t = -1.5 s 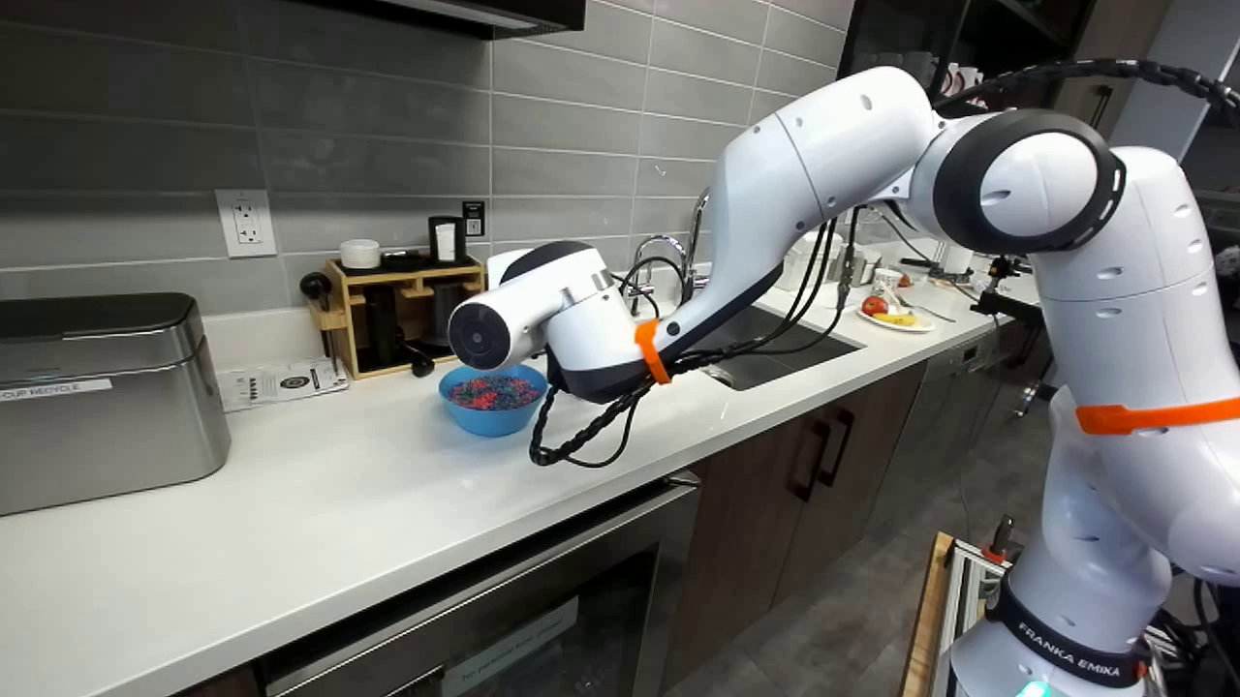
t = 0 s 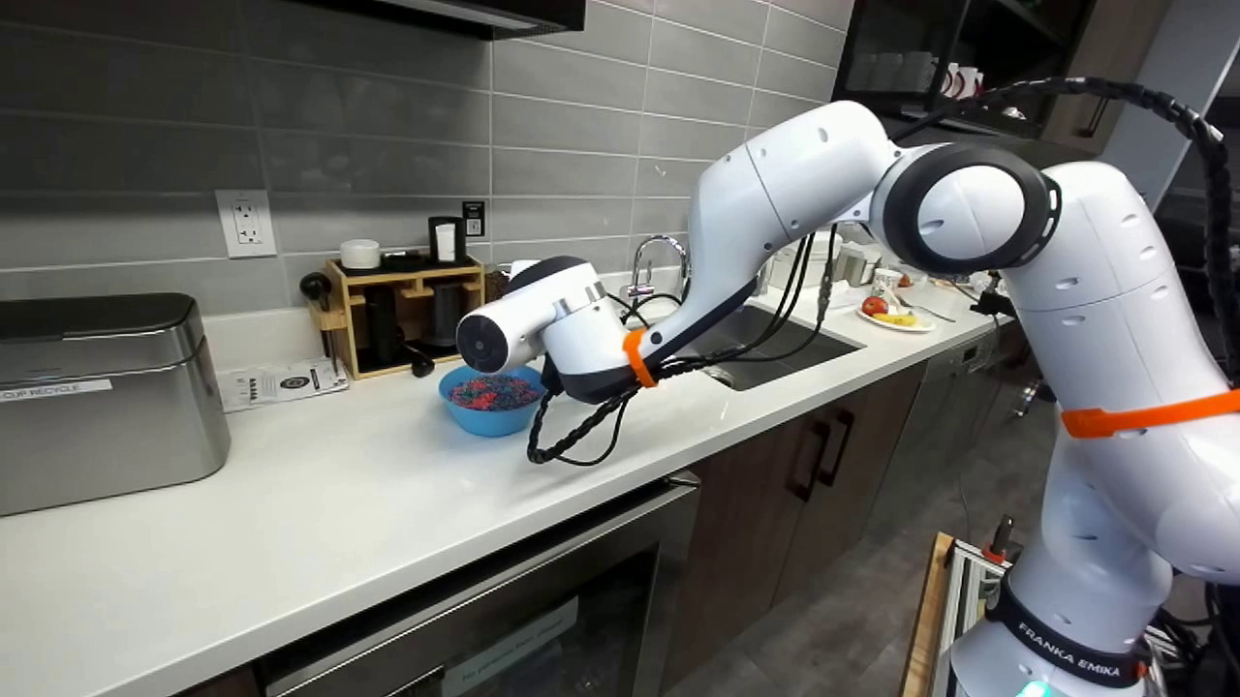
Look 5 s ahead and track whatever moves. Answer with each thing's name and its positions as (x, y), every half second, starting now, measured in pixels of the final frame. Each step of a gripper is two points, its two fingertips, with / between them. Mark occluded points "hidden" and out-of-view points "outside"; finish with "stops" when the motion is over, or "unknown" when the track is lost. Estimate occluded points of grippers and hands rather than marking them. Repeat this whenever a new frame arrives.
gripper: (574, 304)/(572, 306) (575, 300)/(573, 301) (571, 292)/(569, 293) (571, 296)/(569, 297) (574, 300)/(572, 300) (578, 287)/(575, 287) (588, 279)/(585, 278) (596, 274)/(594, 274) (601, 275)/(598, 274) (605, 275)/(602, 274) (612, 280)/(609, 279)

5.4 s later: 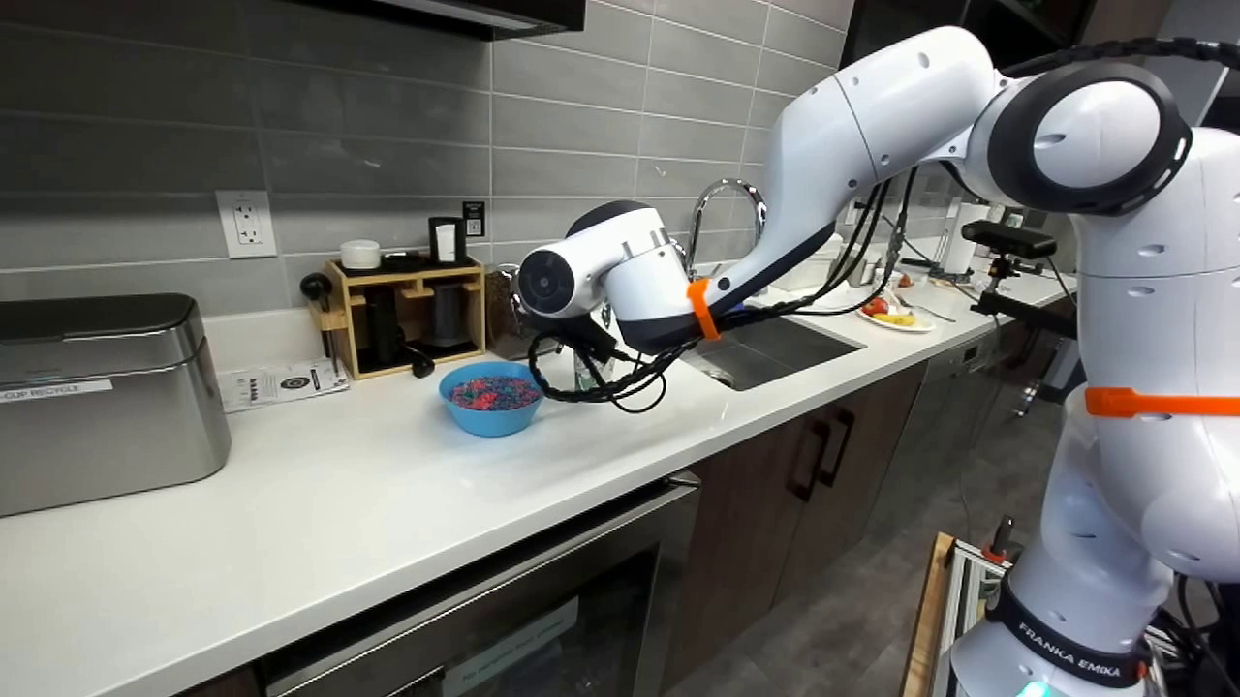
metal spoon: hidden hidden hidden hidden hidden hidden (583, 321) hidden hidden hidden (500, 335)
gripper: (613, 278)/(610, 277) (608, 267)/(605, 266) (597, 271)/(595, 270) (606, 277)/(604, 276) (603, 276)/(601, 275) (609, 250)/(607, 250) (576, 251)/(573, 251) (502, 268)/(500, 270) (444, 290)/(442, 292) (459, 314)/(456, 317) (457, 316)/(455, 318)

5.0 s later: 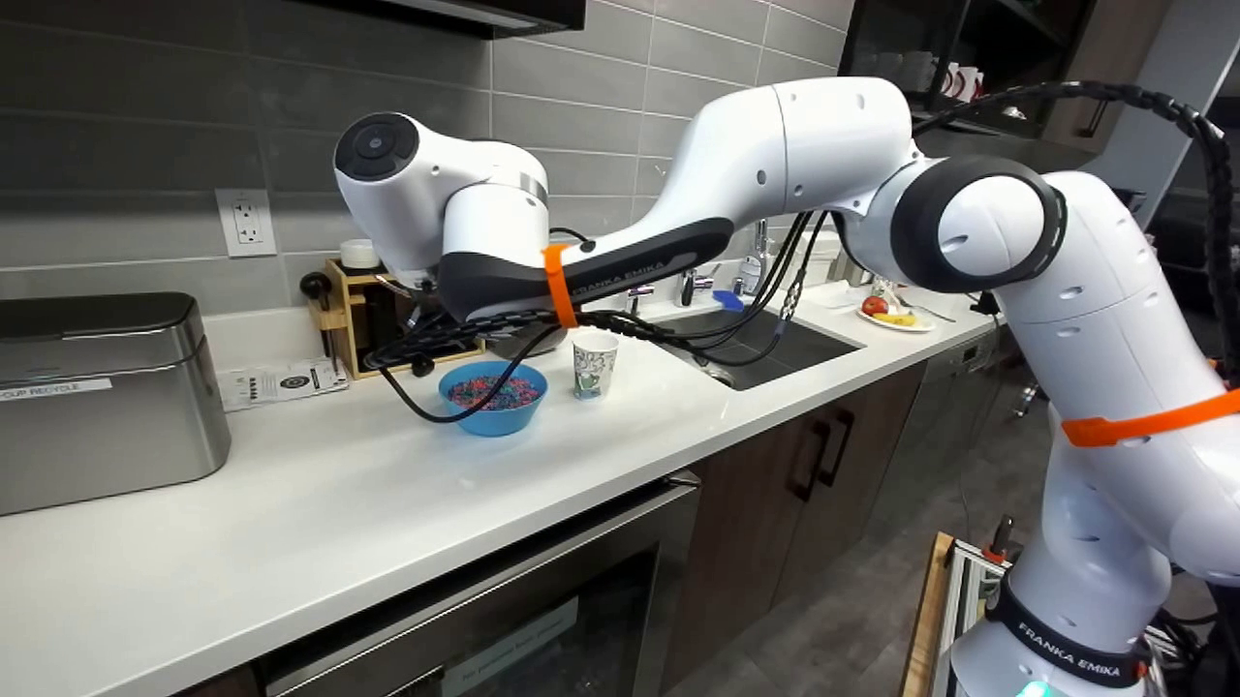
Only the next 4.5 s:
metal spoon: (500, 335) (489, 370) hidden hidden hidden hidden hidden hidden hidden (442, 457)
gripper: (457, 316)/(455, 318) (465, 356)/(463, 358) (474, 386)/(471, 389) (465, 401)/(462, 404) (460, 419)/(458, 422) (461, 437)/(459, 439) (461, 449)/(459, 452) (443, 450)/(435, 462) (437, 412)/(407, 453) (361, 294)/(317, 352)

